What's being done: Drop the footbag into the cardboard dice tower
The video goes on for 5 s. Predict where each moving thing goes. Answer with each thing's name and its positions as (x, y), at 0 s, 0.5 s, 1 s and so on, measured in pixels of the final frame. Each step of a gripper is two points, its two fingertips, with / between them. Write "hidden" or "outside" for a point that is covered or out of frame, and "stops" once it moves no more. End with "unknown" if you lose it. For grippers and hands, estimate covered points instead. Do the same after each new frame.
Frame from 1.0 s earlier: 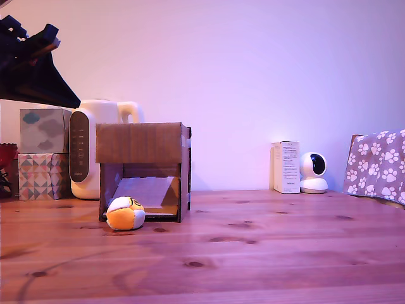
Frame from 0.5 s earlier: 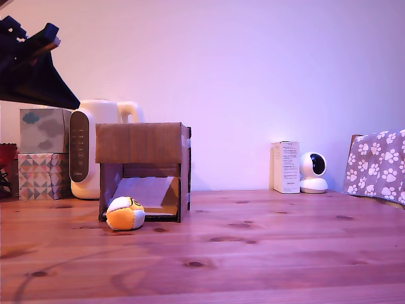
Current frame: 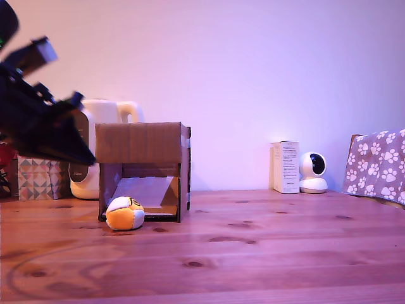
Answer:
yellow and white footbag: (125, 213) (125, 213) (125, 213) (125, 213) (125, 213) (125, 213) (125, 213) (124, 197) (126, 157) (137, 111) (147, 65)
gripper: (95, 161)/(95, 161) (96, 168)/(116, 163) (107, 164)/(137, 157) (104, 191)/(136, 187) (108, 203)/(140, 201) (112, 215)/(143, 212) (121, 215)/(134, 214) (126, 194)/(135, 192) (118, 146)/(127, 144) (118, 65)/(127, 62) (149, 68)/(157, 65)

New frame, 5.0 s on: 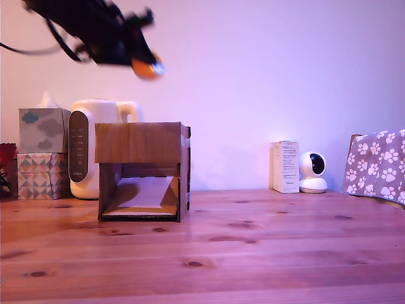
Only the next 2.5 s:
yellow and white footbag: (147, 65) (149, 96) (149, 143) (144, 213) stops
gripper: (149, 68)/(157, 65) (151, 114)/(159, 111) (143, 118)/(167, 111) (147, 86)/(154, 83) (143, 74)/(144, 74) (114, 89)/(114, 89)

